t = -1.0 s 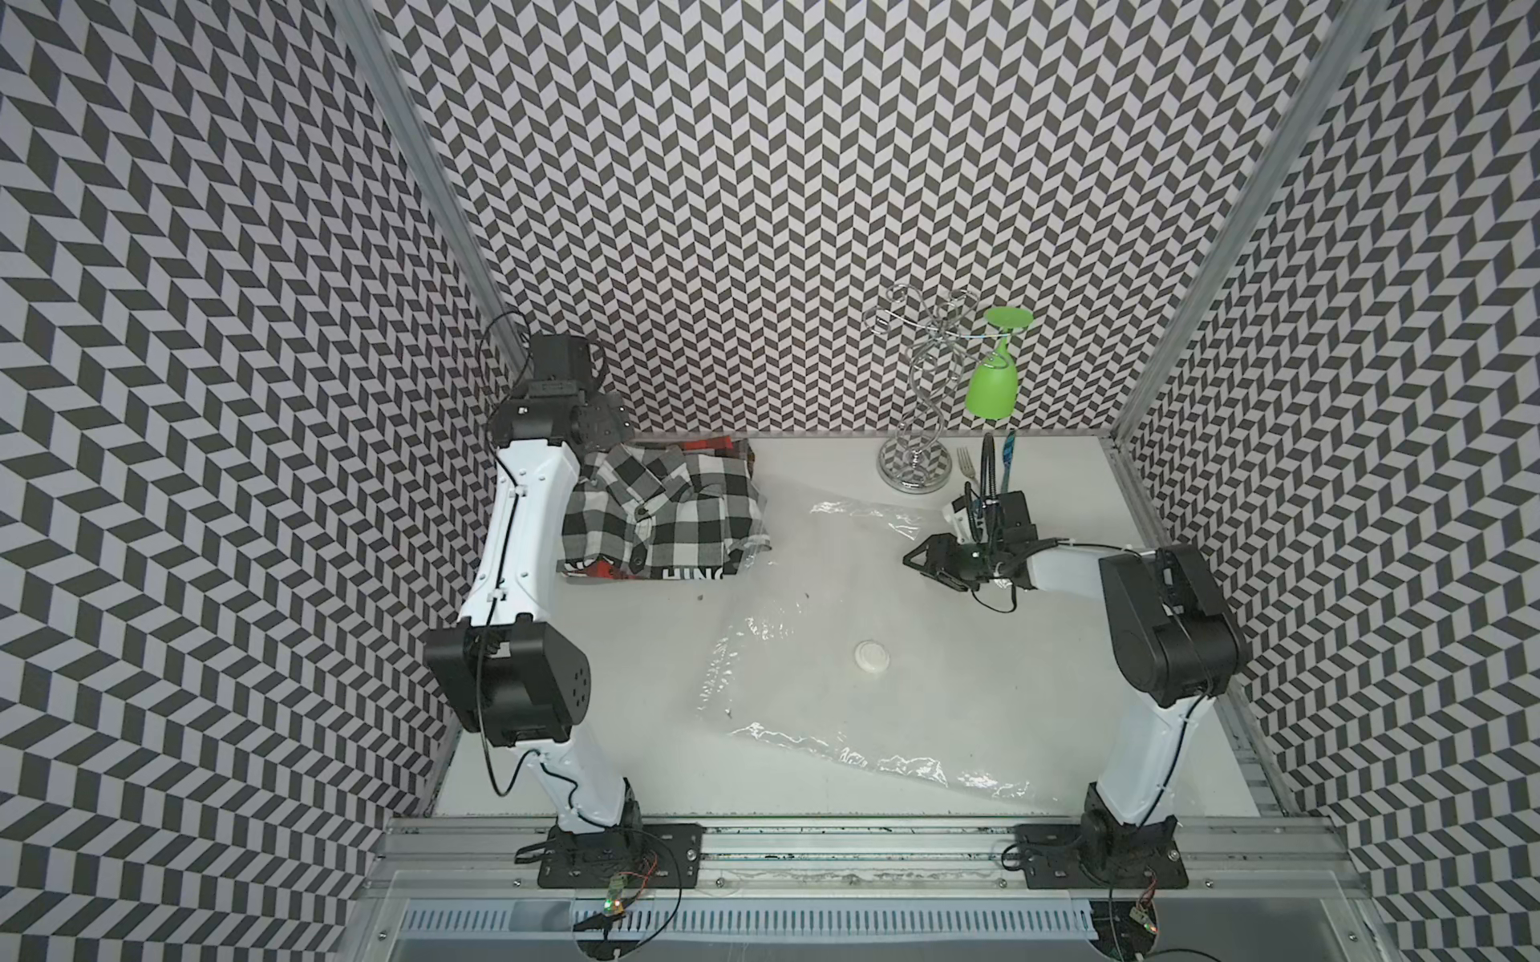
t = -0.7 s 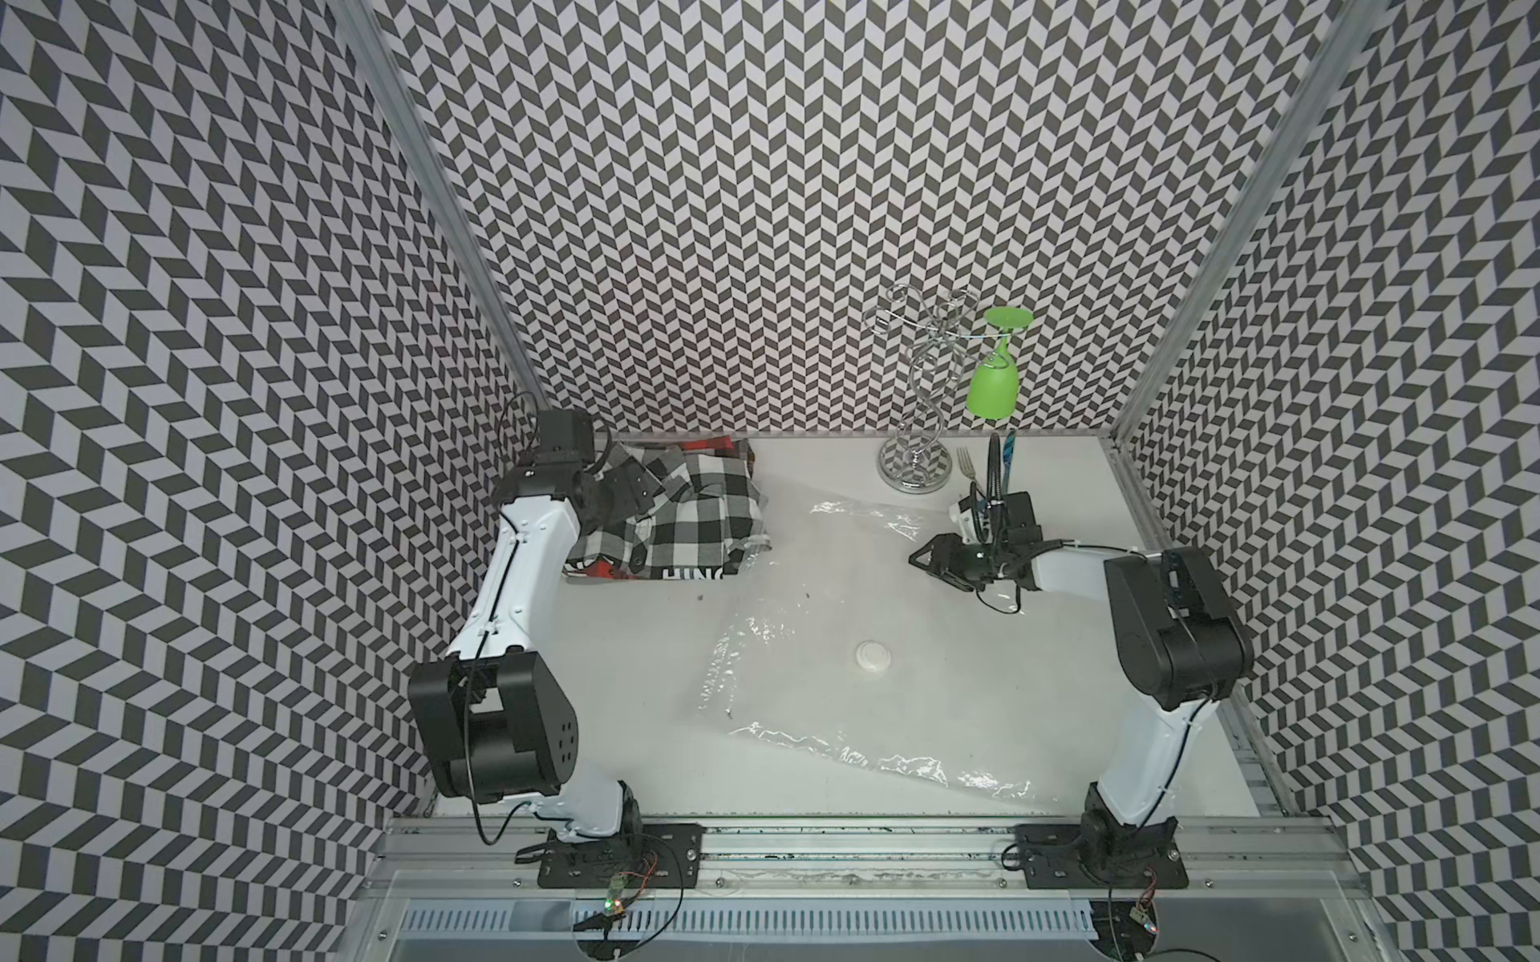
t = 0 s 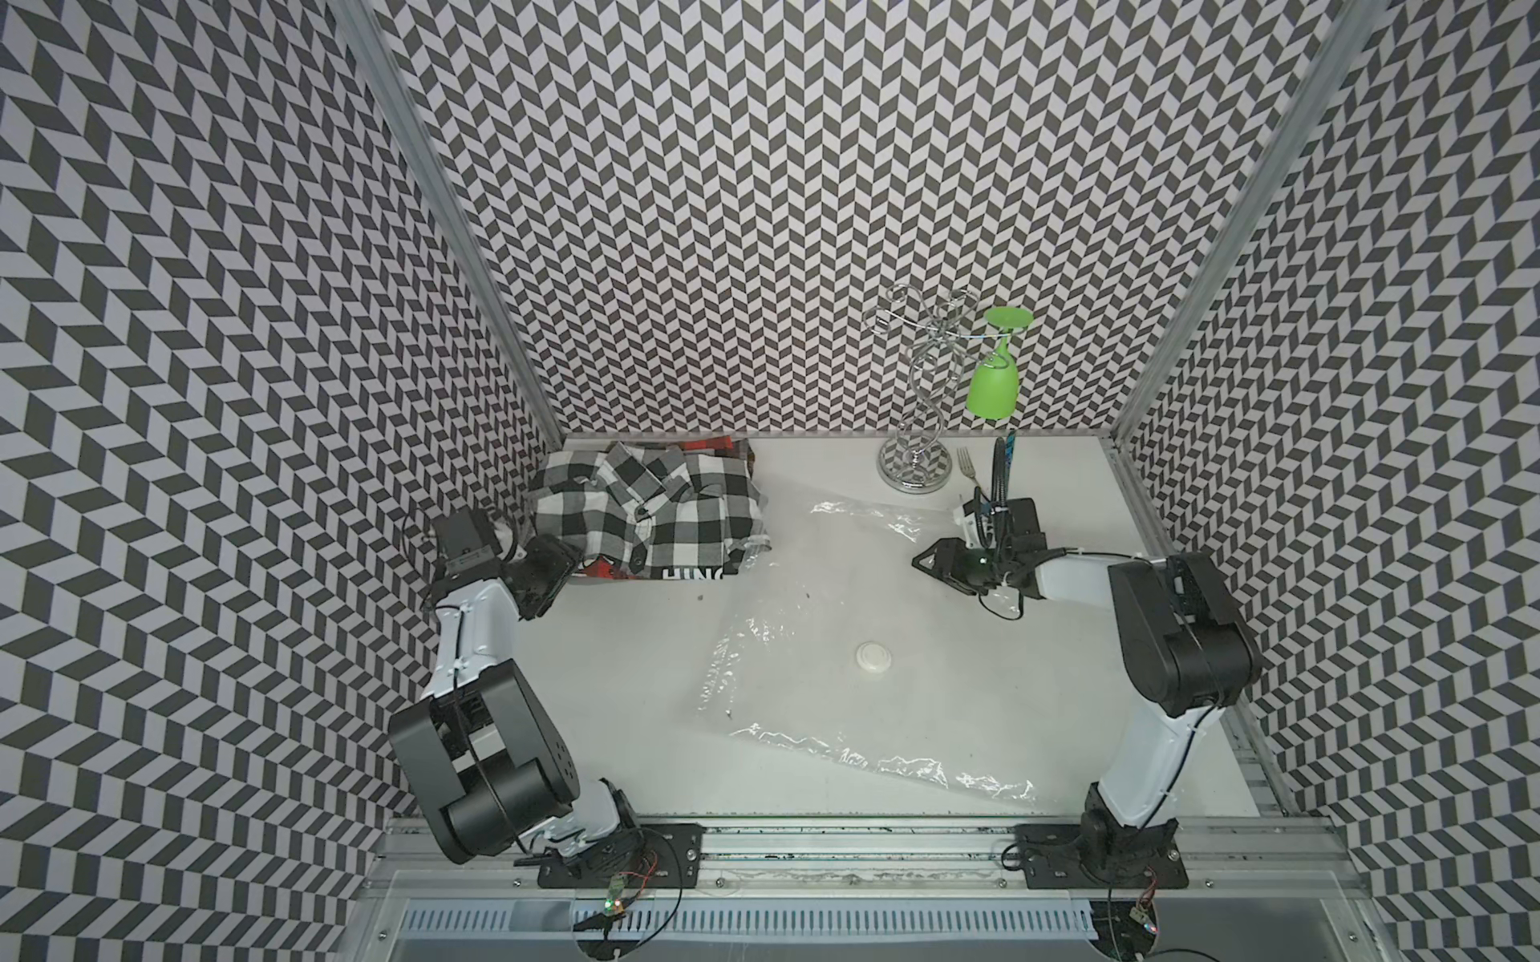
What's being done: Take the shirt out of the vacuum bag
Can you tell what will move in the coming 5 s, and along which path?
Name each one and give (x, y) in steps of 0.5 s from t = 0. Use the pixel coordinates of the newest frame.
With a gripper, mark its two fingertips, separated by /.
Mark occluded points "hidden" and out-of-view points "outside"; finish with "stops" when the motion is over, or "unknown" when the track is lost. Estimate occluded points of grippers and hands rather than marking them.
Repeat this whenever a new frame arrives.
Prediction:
clear plastic vacuum bag: (898, 642) (898, 642) (898, 642) (898, 642) (898, 642) (898, 642) (902, 640) (929, 630) (931, 626) stops
left gripper: (580, 560)/(570, 546) (566, 570)/(561, 551) (574, 576)/(567, 553) (573, 566)/(566, 542) (561, 557)/(552, 543) (544, 519)/(532, 507) (703, 481)/(693, 467) (871, 570)/(869, 560) (879, 616)/(879, 594) (872, 634)/(872, 610) (855, 617)/(855, 593)
right gripper: (912, 565)/(914, 558) (912, 568)/(914, 560) (912, 568)/(914, 560) (912, 568)/(914, 560) (912, 568)/(914, 560) (912, 568)/(914, 560) (953, 560)/(960, 551) (1008, 553)/(1013, 544) (1014, 591)/(1021, 580) (995, 561)/(1003, 549) (987, 549)/(994, 537)

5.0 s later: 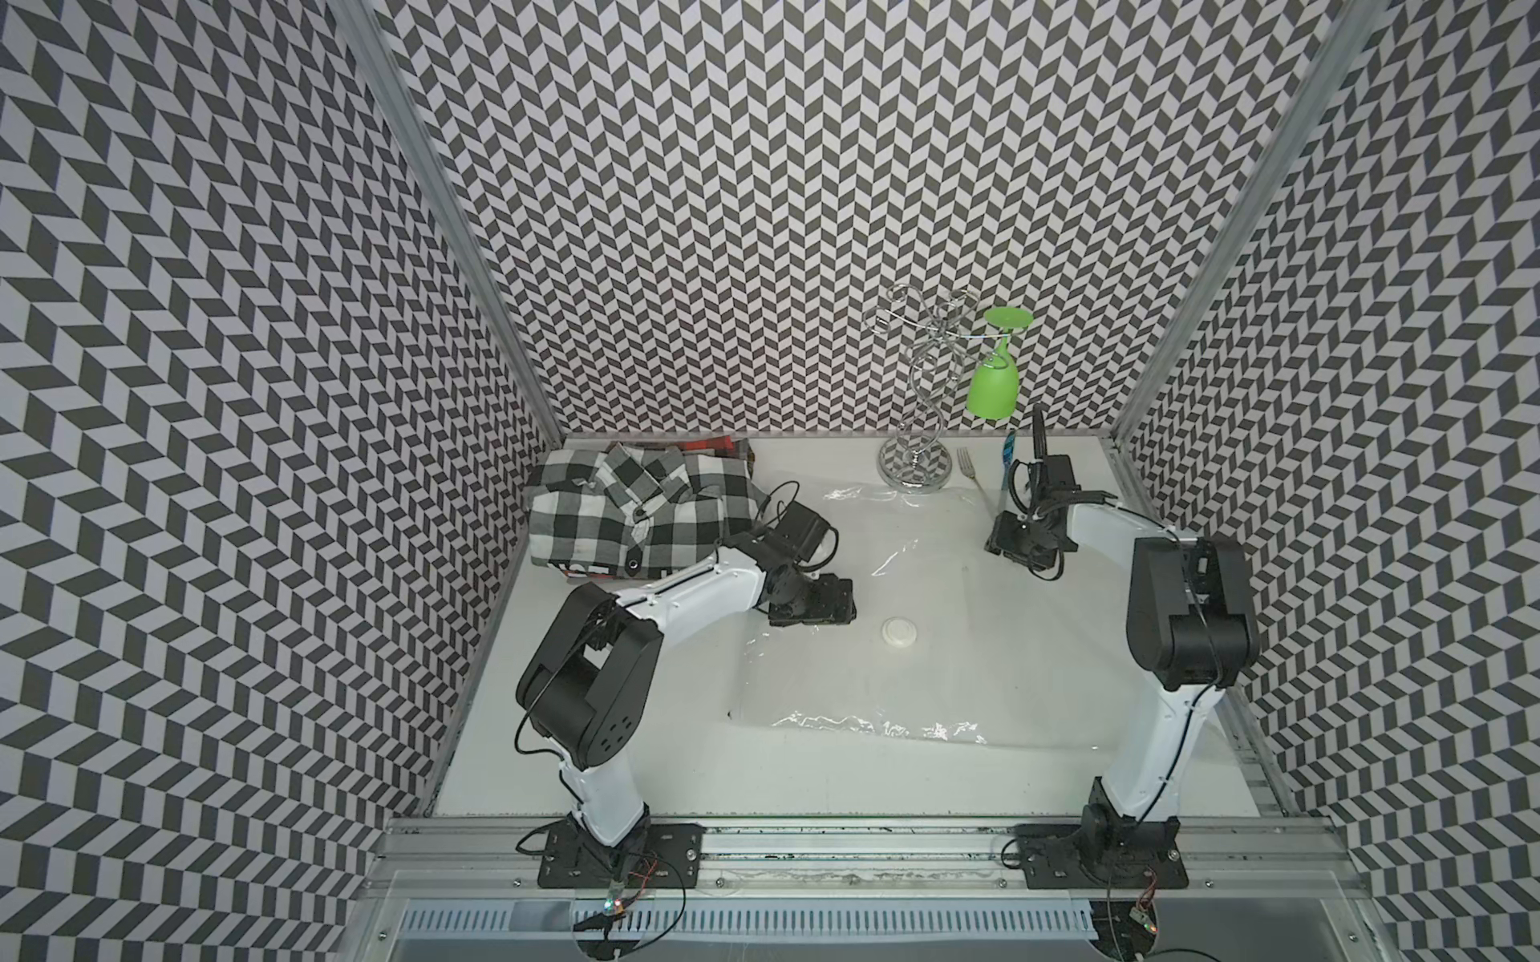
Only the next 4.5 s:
left gripper: (854, 616)/(854, 592) (835, 471)/(833, 457) (728, 453)/(712, 429) (650, 520)/(613, 494) (655, 552)/(603, 538) (678, 551)/(614, 546) stops
right gripper: (987, 548)/(994, 536) (975, 515)/(982, 503) (996, 484)/(1008, 461) (1032, 541)/(1044, 502) (1029, 571)/(1039, 524) (1009, 600)/(1014, 552) stops

